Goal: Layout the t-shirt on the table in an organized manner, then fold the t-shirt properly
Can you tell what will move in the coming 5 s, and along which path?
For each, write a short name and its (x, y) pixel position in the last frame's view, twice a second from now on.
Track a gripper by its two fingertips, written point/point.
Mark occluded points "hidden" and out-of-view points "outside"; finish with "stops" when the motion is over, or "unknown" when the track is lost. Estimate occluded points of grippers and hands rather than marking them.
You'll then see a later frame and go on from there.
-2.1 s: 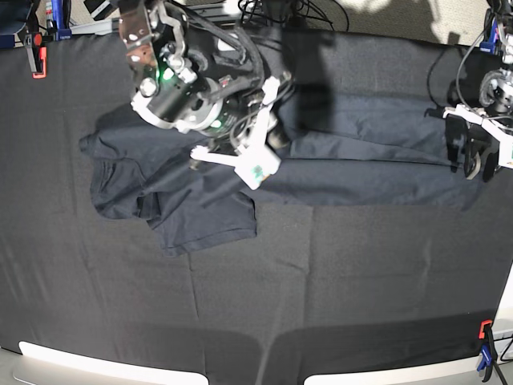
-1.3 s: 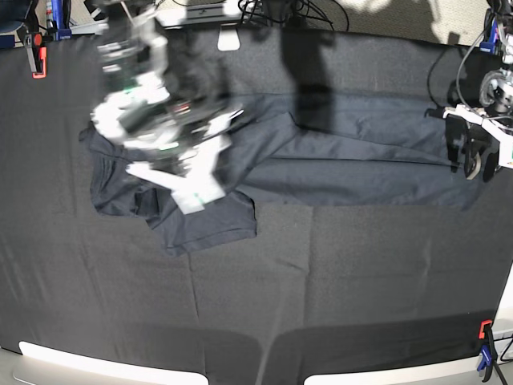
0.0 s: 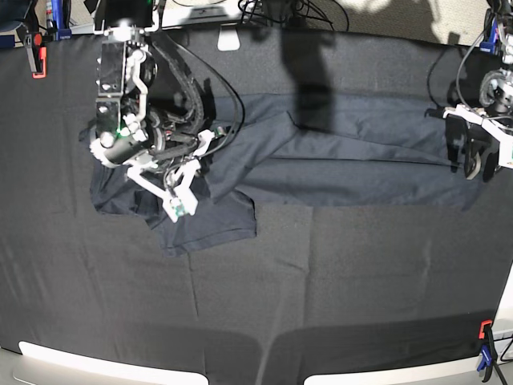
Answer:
robot's right gripper: (201, 178)/(201, 178) (215, 172)/(195, 182) (201, 177)/(179, 184) (207, 162)/(187, 168) (201, 165)/(200, 165) (194, 180)/(193, 181) (205, 131)/(204, 131) (248, 127)/(247, 127) (275, 126)/(264, 133) (303, 134)/(287, 147) (250, 132)/(234, 142)

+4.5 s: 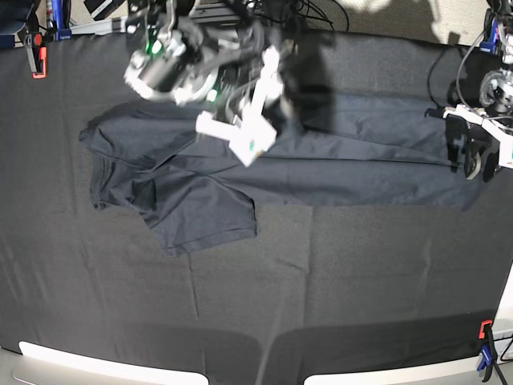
robot's right gripper: (303, 134)/(287, 147) (250, 132)/(234, 142) (230, 128)/(214, 136) (214, 211)/(191, 219) (164, 242)/(145, 244) (159, 242)/(143, 240) (176, 262)/(160, 260) (188, 255)/(176, 254) (184, 273)/(183, 273) (221, 240)/(220, 241) (247, 161)/(246, 162)

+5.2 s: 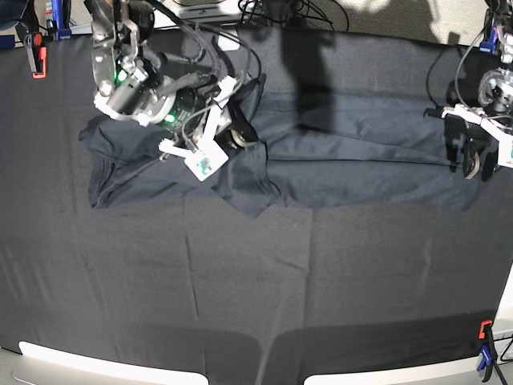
dark navy t-shirt: (277, 152) (277, 150) (277, 149) (278, 149) (279, 149) (279, 149) (279, 149) (280, 149) (281, 148) (282, 148) (287, 148)
robot's left gripper: (481, 180)/(467, 177) (481, 180)/(467, 177) (481, 180)/(467, 177) (481, 181)/(467, 177) (480, 178)/(466, 174) (482, 172)/(468, 172) (473, 199)/(460, 200) (473, 176)/(461, 178) (476, 169)/(462, 171) (441, 166)/(437, 166) (476, 177)/(474, 177)
robot's right gripper: (253, 148)/(252, 149) (296, 104)/(283, 122) (246, 154)/(229, 168) (143, 184)/(127, 188) (130, 208)/(115, 210) (134, 232)/(120, 236) (146, 226)/(131, 230) stops

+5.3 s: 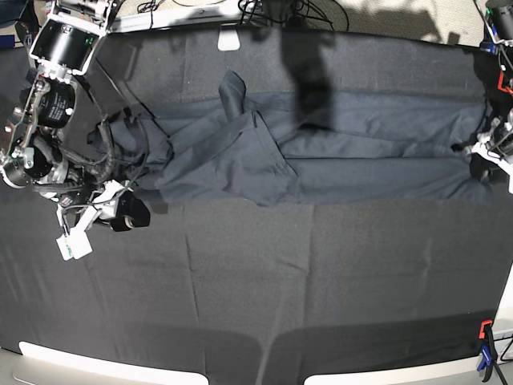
dark navy t-shirt: (290, 148) (290, 148) (290, 148) (292, 148) (292, 148) (255, 148) (245, 149) stops
robot's left gripper: (478, 175)/(475, 176) (482, 161)/(466, 164) (463, 156)/(451, 157) (471, 158)/(469, 158) (453, 152)/(451, 152) (328, 163)/(326, 163) (274, 172)/(260, 167) (268, 177)/(250, 164) (288, 114)/(271, 101) (253, 136)/(237, 119) (368, 202)/(348, 195)
robot's right gripper: (146, 225)/(131, 229) (146, 225)/(131, 229) (146, 225)/(131, 230) (145, 226)/(131, 230) (130, 226)/(115, 230) (126, 227)/(112, 231) (126, 227)/(112, 231) (126, 227)/(112, 231) (126, 227)/(112, 231) (117, 221)/(102, 225) (85, 175)/(61, 180)

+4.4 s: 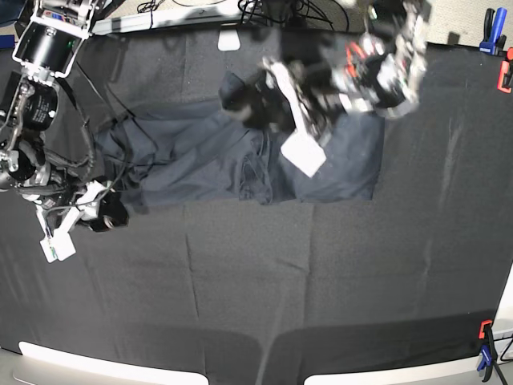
dark navy t-shirt: (244, 147) (245, 146) (246, 146) (245, 147) (234, 150) (249, 158) (286, 157) (288, 150) stops
robot's left gripper: (244, 124)/(228, 108) (360, 201)/(341, 193) (377, 202)/(357, 196) (381, 198)/(361, 192) (392, 198)/(372, 191) (405, 197)/(384, 189) (435, 204)/(415, 196) (479, 215)/(460, 211) (475, 217)/(456, 213) (381, 168)/(378, 166) (312, 103)/(310, 102)
robot's right gripper: (124, 225)/(109, 229) (83, 178)/(58, 185) (118, 172)/(97, 173) (134, 171)/(125, 171) (102, 185)/(101, 185) (198, 218)/(196, 219) (324, 199)/(322, 200) (371, 157)/(354, 172) (379, 181)/(361, 202) (241, 248)/(239, 249) (245, 235)/(245, 235)

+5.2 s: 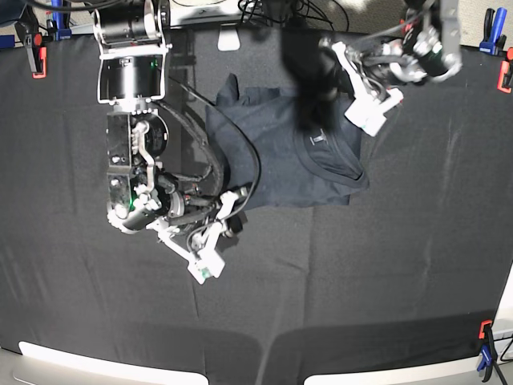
dark navy t-shirt: (287, 148) (288, 154) (295, 157) (312, 157) (314, 156) (314, 156) (310, 149) (314, 138) (319, 131) stops
robot's left gripper: (321, 97)/(320, 96) (369, 147)/(367, 146) (374, 178)/(372, 177) (376, 178)/(375, 177) (404, 165)/(403, 165) (364, 159)/(362, 158) (376, 199)/(374, 199) (375, 212)/(374, 212) (404, 203)/(404, 203) (437, 89)/(437, 89) outside
robot's right gripper: (246, 232)/(245, 232) (207, 197)/(207, 197) (242, 144)/(242, 144) (272, 138)/(272, 139) (224, 181)/(223, 181) (253, 164)/(253, 165) (252, 139)/(252, 139) (280, 108)/(279, 108) (237, 141)/(237, 141) (159, 76)/(159, 77) outside

